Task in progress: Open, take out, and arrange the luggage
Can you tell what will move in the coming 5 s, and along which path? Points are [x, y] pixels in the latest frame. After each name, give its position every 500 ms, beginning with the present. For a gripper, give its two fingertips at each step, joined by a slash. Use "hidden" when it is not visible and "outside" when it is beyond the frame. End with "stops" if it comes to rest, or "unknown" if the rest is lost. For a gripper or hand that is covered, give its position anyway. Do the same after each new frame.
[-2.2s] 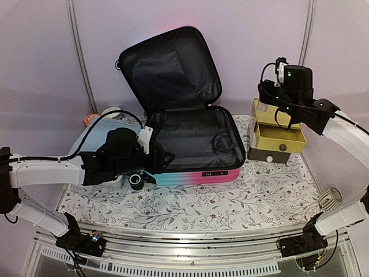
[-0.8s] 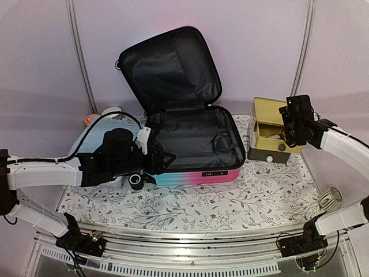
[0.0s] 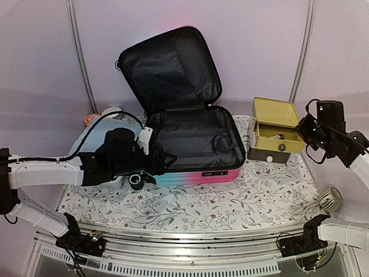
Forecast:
yellow drawer with dark knob: [279, 138] [279, 136] [276, 130] stops
robot's right gripper: [299, 127]/[299, 127] [292, 147]/[292, 148] [283, 137]/[284, 137] [286, 124]/[295, 132] [301, 108]/[312, 117] [302, 121]/[310, 127] [300, 123]/[304, 126] [300, 124]/[302, 125] [302, 127]/[303, 127] [298, 124]/[307, 129] [294, 108]/[311, 117]

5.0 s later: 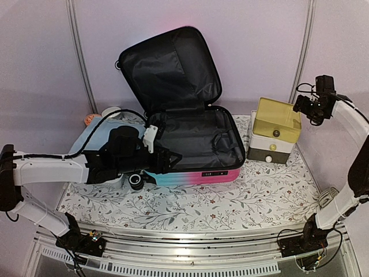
robot's left gripper: [168, 151]/[181, 157] [168, 151]/[181, 156] [168, 151]/[181, 157] [169, 148]/[182, 154] [170, 148]/[182, 154] [169, 148]/[182, 154] [169, 148]/[182, 154] [168, 147]/[181, 152] [158, 139]/[174, 145] [107, 136]/[128, 137] [89, 143]/[111, 144]
robot's right gripper: [295, 107]/[311, 116] [297, 110]/[306, 115] [299, 113]/[300, 113] [299, 112]/[299, 112] [297, 111]/[298, 111] [292, 110]/[292, 110] [287, 110]/[294, 113] [282, 110]/[294, 116] [288, 100]/[304, 107] [292, 135]/[308, 136] [286, 151]/[304, 150]

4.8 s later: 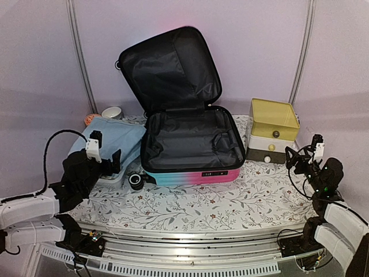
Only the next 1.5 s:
robot's left gripper: [97, 147]/[120, 151] [83, 143]/[104, 143] [84, 138]/[104, 139] [87, 134]/[106, 135]
robot's right gripper: [287, 148]/[304, 147] [284, 150]/[301, 148] [280, 148]/[298, 146] [280, 141]/[298, 140]

